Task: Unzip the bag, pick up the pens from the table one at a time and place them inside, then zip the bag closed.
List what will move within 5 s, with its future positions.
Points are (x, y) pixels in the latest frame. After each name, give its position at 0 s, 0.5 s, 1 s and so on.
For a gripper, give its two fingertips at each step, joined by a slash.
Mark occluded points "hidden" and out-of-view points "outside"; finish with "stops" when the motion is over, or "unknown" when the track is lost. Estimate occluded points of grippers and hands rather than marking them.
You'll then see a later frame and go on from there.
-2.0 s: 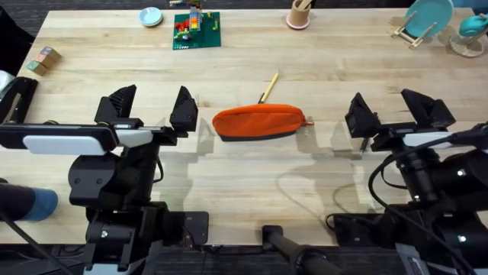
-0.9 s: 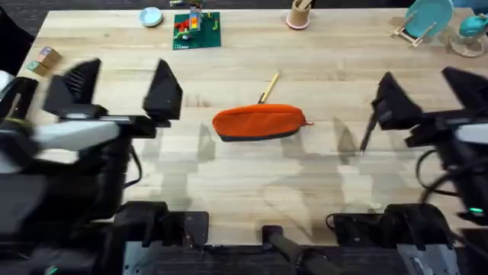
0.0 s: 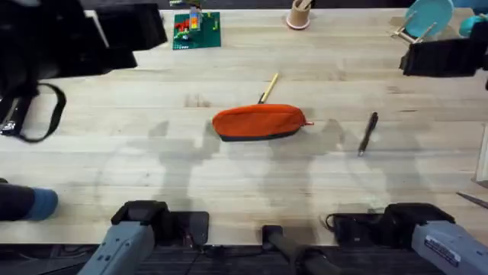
robot's left gripper: (86, 31)/(148, 24) (128, 63)/(176, 57) (134, 67)/(180, 60) (149, 60)/(192, 66) (160, 55)/(189, 76) (193, 84)/(207, 116) (216, 97)/(220, 127) (220, 96)/(224, 120) (223, 106)/(223, 108) stops
robot's right gripper: (408, 61)/(466, 59) (379, 76)/(426, 76) (379, 76)/(425, 77) (379, 76)/(425, 77) (379, 76)/(425, 77) (379, 76)/(425, 77) (379, 76)/(425, 77) (379, 84)/(425, 85) (379, 85)/(425, 85) (378, 84)/(424, 85) (366, 88)/(406, 78)

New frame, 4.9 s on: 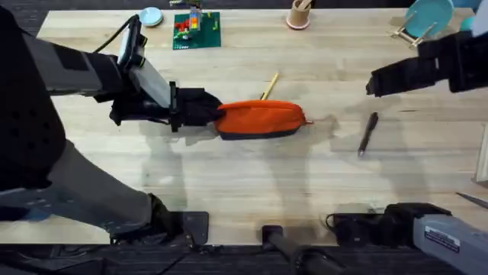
robot's right gripper: (371, 88)/(413, 80) (353, 94)/(383, 76) (349, 89)/(373, 64) (350, 91)/(370, 60) (345, 89)/(362, 58) (334, 102)/(347, 74) (321, 110)/(332, 85) (309, 119)/(317, 99) (302, 121)/(308, 104) (299, 129)/(303, 111) (300, 130)/(304, 113)

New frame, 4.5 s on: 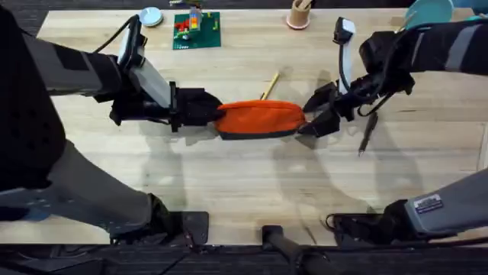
robot's right gripper: (299, 129)/(303, 111) (300, 130)/(304, 113) (300, 128)/(303, 115) (302, 122)/(302, 122) (302, 122)/(302, 122) (304, 121)/(305, 120) (308, 105)/(308, 105) (296, 107)/(296, 107) (272, 106)/(272, 106) (246, 104)/(246, 104) (228, 104)/(228, 104)

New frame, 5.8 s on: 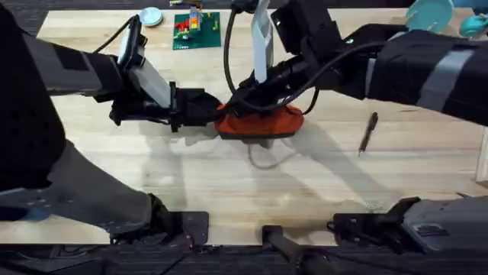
robot's left gripper: (224, 107)/(224, 107) (224, 107)/(224, 107) (224, 107)/(224, 107) (224, 106)/(224, 109) (215, 92)/(222, 117) (202, 78)/(210, 100) (197, 56)/(204, 81) (184, 49)/(204, 76) (193, 74)/(222, 108) stops
robot's right gripper: (224, 107)/(224, 107) (218, 113)/(221, 107) (210, 125)/(225, 98) (215, 109)/(232, 79) (230, 91)/(250, 65) (246, 74)/(269, 53) (260, 68)/(287, 46) (275, 77)/(301, 54) (303, 94)/(303, 94) (312, 93)/(312, 92) (305, 94)/(305, 94)

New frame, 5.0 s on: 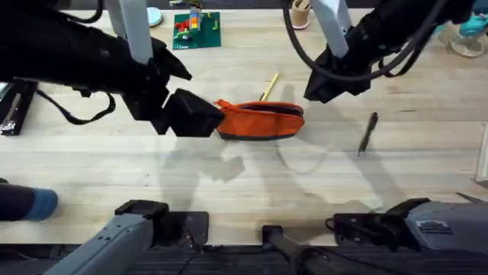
robot's right gripper: (305, 94)/(305, 94) (295, 101)/(295, 101) (287, 111)/(287, 111) (281, 116)/(281, 116) (277, 120)/(277, 120) (275, 134)/(277, 108) (275, 134)/(277, 108) (272, 114)/(277, 88) (291, 87)/(302, 53) (330, 70)/(363, 36) (363, 69)/(422, 61)

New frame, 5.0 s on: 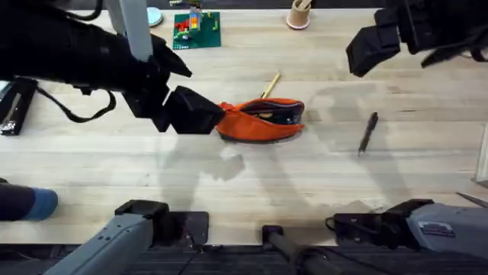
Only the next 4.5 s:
black pen: (368, 134) (368, 134) (368, 134) (368, 134) (368, 134) (368, 134) (364, 132) (369, 114) (390, 73) (432, 42)
robot's right gripper: (363, 69)/(422, 61) (379, 66)/(442, 76) (372, 106)/(421, 124) (358, 123)/(397, 143) (355, 125)/(390, 144) (349, 124)/(380, 140) (362, 129)/(362, 129) (362, 128)/(362, 128) (392, 69)/(392, 69) (435, 31)/(435, 31)

